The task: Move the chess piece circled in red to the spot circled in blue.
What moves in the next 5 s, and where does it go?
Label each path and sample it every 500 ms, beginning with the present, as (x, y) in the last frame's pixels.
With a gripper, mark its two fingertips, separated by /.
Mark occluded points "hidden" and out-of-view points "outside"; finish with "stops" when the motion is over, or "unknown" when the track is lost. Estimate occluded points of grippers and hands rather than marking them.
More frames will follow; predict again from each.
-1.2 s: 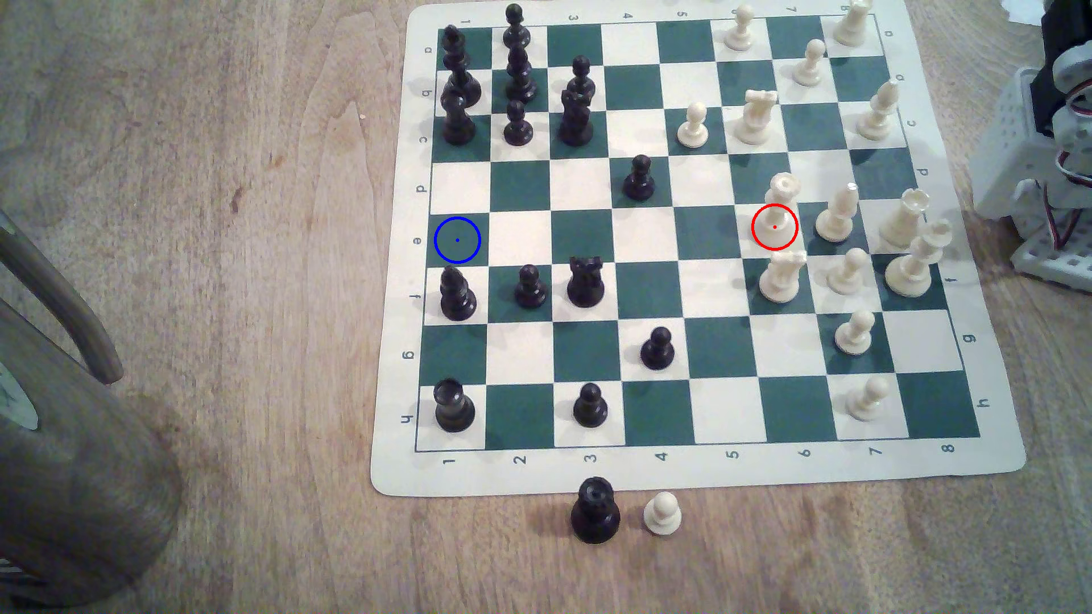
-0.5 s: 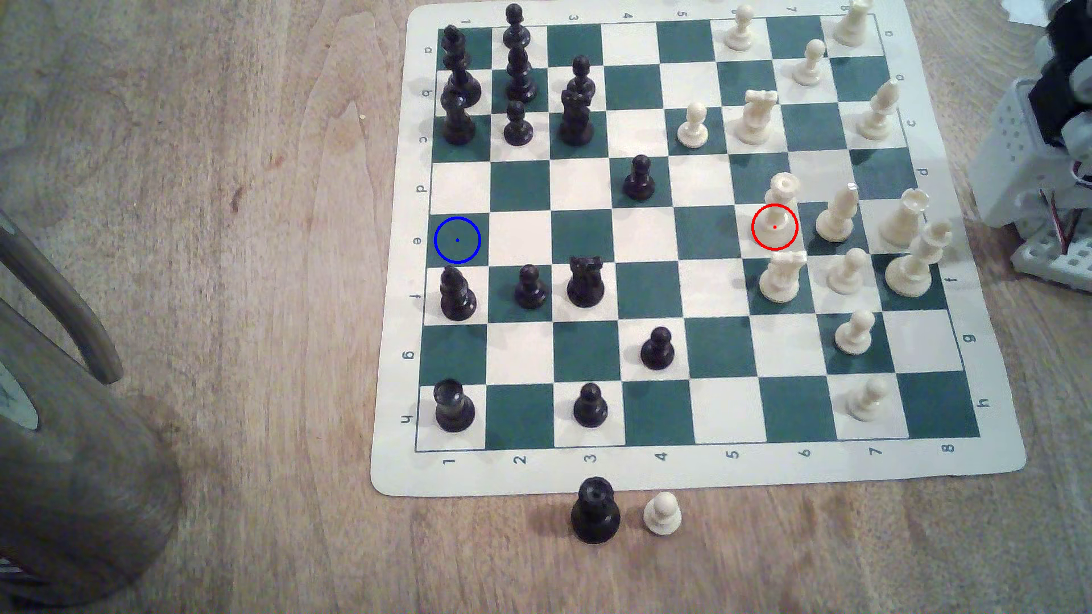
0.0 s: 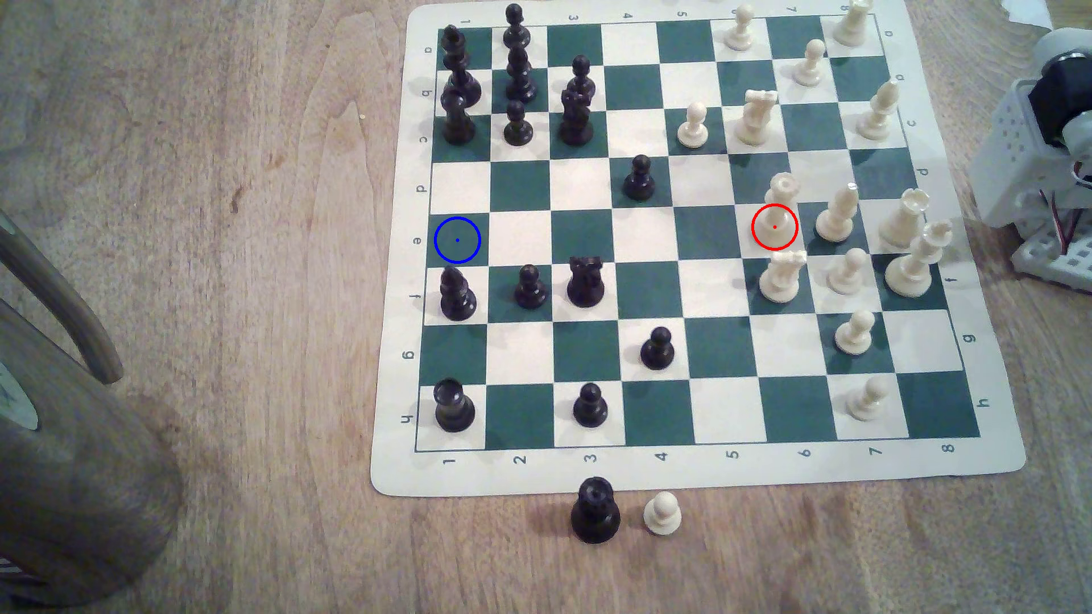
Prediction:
white chess queen: (778, 210) (778, 210) (778, 210) (778, 210) (778, 210) (778, 210) (778, 210) (778, 210) (778, 210) (768, 197) (744, 165)
gripper: outside outside outside (741, 76)/(741, 76) (767, 150)/(768, 142) (764, 184)/(766, 155) (768, 198)/(770, 168) (765, 210)/(767, 182) (769, 220)/(771, 199) (766, 220)/(767, 206) (718, 170)/(720, 155)

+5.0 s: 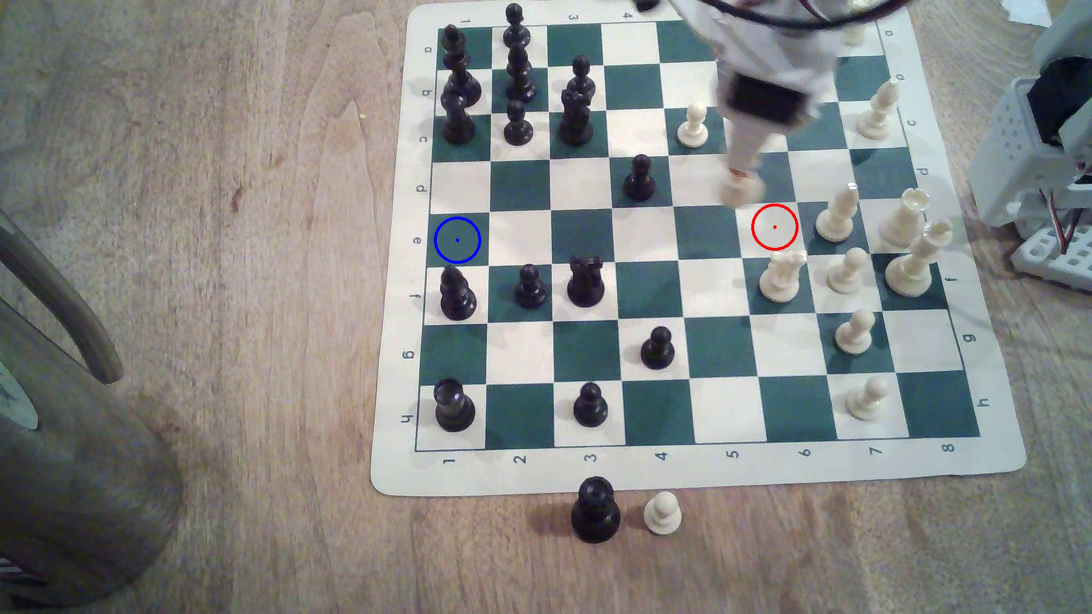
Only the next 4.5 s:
white chess queen: (744, 165) (580, 156) (498, 175) (463, 198) (458, 210) (457, 210) (456, 220) stops
gripper: (718, 170)/(720, 155) (575, 162)/(577, 147) (484, 175)/(486, 160) (457, 203)/(459, 189) (459, 216)/(462, 202) (456, 213)/(459, 200) (456, 228)/(458, 214) (456, 223)/(459, 209) (455, 224)/(463, 188) (451, 222)/(462, 178)

